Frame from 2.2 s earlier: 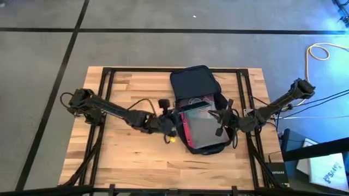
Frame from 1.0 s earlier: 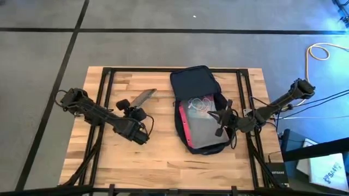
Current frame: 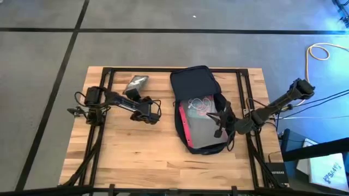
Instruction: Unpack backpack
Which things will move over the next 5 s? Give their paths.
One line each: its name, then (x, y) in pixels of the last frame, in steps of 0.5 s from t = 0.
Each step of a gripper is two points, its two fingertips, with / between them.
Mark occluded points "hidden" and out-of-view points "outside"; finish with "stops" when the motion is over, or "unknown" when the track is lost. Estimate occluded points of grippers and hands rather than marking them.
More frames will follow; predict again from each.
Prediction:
left gripper: (131, 91)/(134, 94) (131, 91)/(133, 94) (130, 92)/(133, 95) (131, 92)/(133, 95) (131, 93)/(133, 96) (132, 95)/(134, 99) (134, 97)/(137, 101) (140, 98)/(143, 103) (160, 104)/(162, 109) (184, 109)/(185, 116) (193, 104)/(193, 112)

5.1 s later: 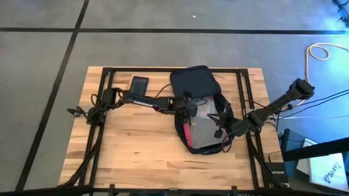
white coiled cable: (200, 104) (200, 104) (200, 103) (200, 102) (201, 99) (179, 101) (140, 89) (132, 86) (140, 91) stops
left gripper: (195, 103)/(195, 112) (194, 100)/(193, 109) (195, 100)/(194, 107) (196, 101)/(195, 103) (200, 103)/(200, 105) (174, 111)/(174, 113) (135, 97)/(137, 98) (126, 89)/(129, 91) (144, 88)/(150, 95) (167, 94)/(169, 103) (175, 98)/(176, 109)
right gripper: (206, 114)/(207, 115) (207, 114)/(207, 115) (207, 114)/(207, 115) (207, 114)/(207, 115) (208, 112)/(209, 113) (208, 111)/(208, 113) (206, 108)/(207, 109) (203, 96)/(202, 98) (201, 95)/(200, 98) (199, 95)/(195, 100) (198, 95)/(192, 101)

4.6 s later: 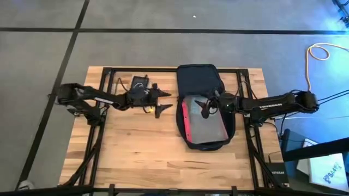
left gripper: (172, 95)/(173, 105) (174, 97)/(176, 108) (173, 95)/(175, 105) (173, 95)/(175, 105) (174, 97)/(175, 107) (175, 101)/(176, 113) stops
right gripper: (199, 95)/(194, 101) (198, 95)/(192, 101) (198, 95)/(192, 102) (203, 95)/(198, 102) (212, 96)/(209, 103) (216, 98)/(212, 107) (217, 97)/(214, 106) (216, 95)/(213, 103) (214, 95)/(211, 102) (211, 95)/(209, 100) (210, 94)/(209, 98)

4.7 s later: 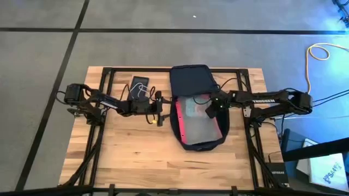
navy backpack: (198, 108) (200, 109) (202, 111) (204, 112) (205, 112) (205, 112) (205, 112) (205, 113) (200, 116) (192, 120) (189, 120)
clear pouch with pink trim: (198, 119) (204, 119) (211, 120) (214, 120) (214, 121) (214, 121) (214, 121) (214, 121) (208, 127) (199, 131) (198, 129)
right gripper: (210, 95)/(208, 100) (210, 94)/(209, 98) (210, 92)/(210, 95) (210, 90)/(209, 94) (211, 91)/(210, 97) (215, 96)/(213, 103) (214, 96)/(212, 103) (213, 96)/(212, 103) (209, 100)/(209, 107) (204, 101)/(204, 108) (201, 103)/(201, 111)

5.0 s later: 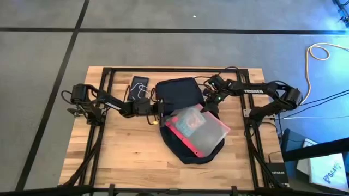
navy backpack: (189, 120) (192, 118) (196, 115) (202, 111) (201, 107) (200, 105) (198, 103) stops
clear pouch with pink trim: (198, 129) (198, 125) (198, 121) (202, 116) (197, 101) (196, 90) (196, 80) (192, 82) (186, 96) (177, 115) (181, 124)
left gripper: (175, 104)/(176, 114) (175, 104)/(177, 114) (176, 104)/(177, 114) (176, 104)/(177, 114) (176, 104)/(177, 114) (176, 104)/(177, 114) (176, 104)/(177, 114) (176, 104)/(177, 114) (175, 103)/(176, 114) (162, 101)/(162, 113) (153, 99)/(152, 112)
right gripper: (201, 103)/(201, 111) (200, 104)/(200, 110) (198, 105)/(199, 108) (198, 101)/(199, 103) (197, 79)/(198, 81) (196, 70)/(197, 72) (195, 60)/(195, 63) (190, 65)/(190, 67) (183, 83)/(183, 85) (181, 113)/(181, 114) (181, 123)/(182, 125)

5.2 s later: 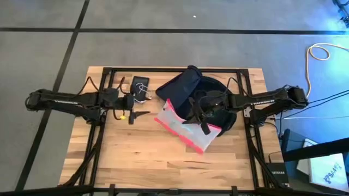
clear pouch with pink trim: (187, 127) (189, 135) (190, 132) (190, 132) (190, 132) (190, 132) (190, 132) (190, 132) (189, 132) (190, 131) (190, 126)
left gripper: (152, 99)/(151, 112) (159, 108)/(156, 118) (162, 113)/(158, 123) (165, 112)/(161, 121) (167, 110)/(163, 119) (168, 109)/(166, 118) (168, 111)/(165, 118) (167, 114)/(165, 119) stops
right gripper: (182, 122)/(183, 124) (185, 128)/(186, 129) (184, 125)/(185, 127) (184, 125)/(185, 127) (183, 125)/(184, 127) (183, 125)/(184, 127) (183, 125)/(184, 127) (183, 125)/(184, 126) (183, 124)/(184, 126) (182, 119)/(183, 122) (183, 107)/(183, 114)

